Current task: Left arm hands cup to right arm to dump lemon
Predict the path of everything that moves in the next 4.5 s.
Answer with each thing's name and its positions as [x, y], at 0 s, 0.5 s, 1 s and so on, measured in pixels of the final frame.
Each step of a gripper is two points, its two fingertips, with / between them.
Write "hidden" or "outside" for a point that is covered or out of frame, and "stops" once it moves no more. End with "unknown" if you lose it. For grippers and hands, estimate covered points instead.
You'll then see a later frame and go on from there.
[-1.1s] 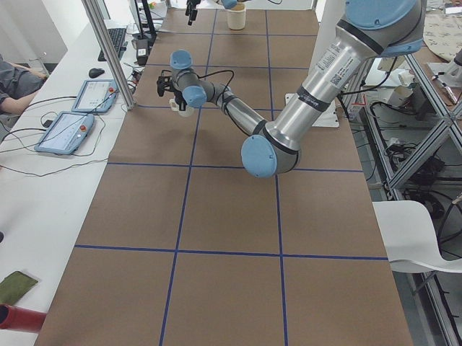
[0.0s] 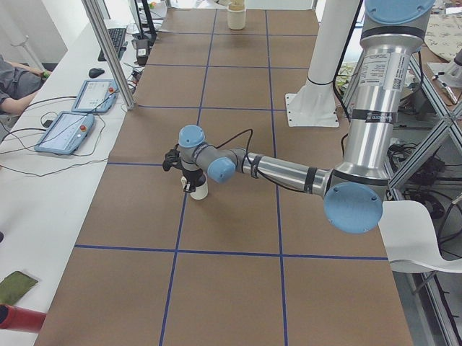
white mug: [198, 188] [199, 191] [201, 195] [203, 198] stops
robot's left gripper: [195, 193]/[196, 193] [199, 200]/[200, 199] [195, 204]/[200, 193] [179, 217]/[189, 197] [176, 240]/[186, 216] [182, 248]/[191, 223] [188, 244]/[196, 218] stops
robot's right gripper: outside [200, 0]/outside [201, 0]/outside [201, 0]/outside [202, 3]/outside [211, 9]/[209, 2] [214, 11]/[213, 4] stops

